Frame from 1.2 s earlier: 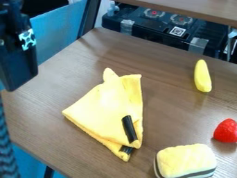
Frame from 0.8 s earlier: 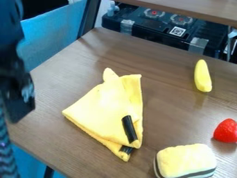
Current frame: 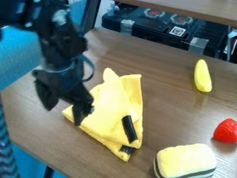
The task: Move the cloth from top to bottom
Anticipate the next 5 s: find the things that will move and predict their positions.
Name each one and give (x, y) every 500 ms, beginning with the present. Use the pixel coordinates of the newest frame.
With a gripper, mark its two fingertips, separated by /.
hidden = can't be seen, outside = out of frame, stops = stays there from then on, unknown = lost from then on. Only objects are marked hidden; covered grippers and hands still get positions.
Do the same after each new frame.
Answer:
yellow cloth: (111, 111) (111, 111) (111, 111) (112, 107) (120, 92) (128, 77) (126, 85) (120, 104) (120, 110) (132, 92) (140, 78)
black robot gripper: (49, 110)/(77, 125) (70, 96)/(97, 105) (82, 106)/(107, 114) (93, 111)/(117, 117) (102, 95)/(125, 101) (111, 80)/(133, 84) (109, 88)/(131, 93) (101, 106)/(123, 114) (101, 112)/(123, 121) (114, 94)/(136, 100) (122, 81)/(144, 85)

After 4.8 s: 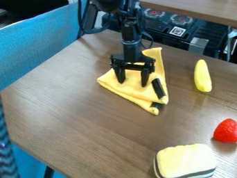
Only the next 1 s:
yellow cloth: (139, 80) (133, 91) (121, 113)
black robot gripper: (121, 83)/(144, 87) (115, 93)/(137, 98) (102, 114)/(125, 123)

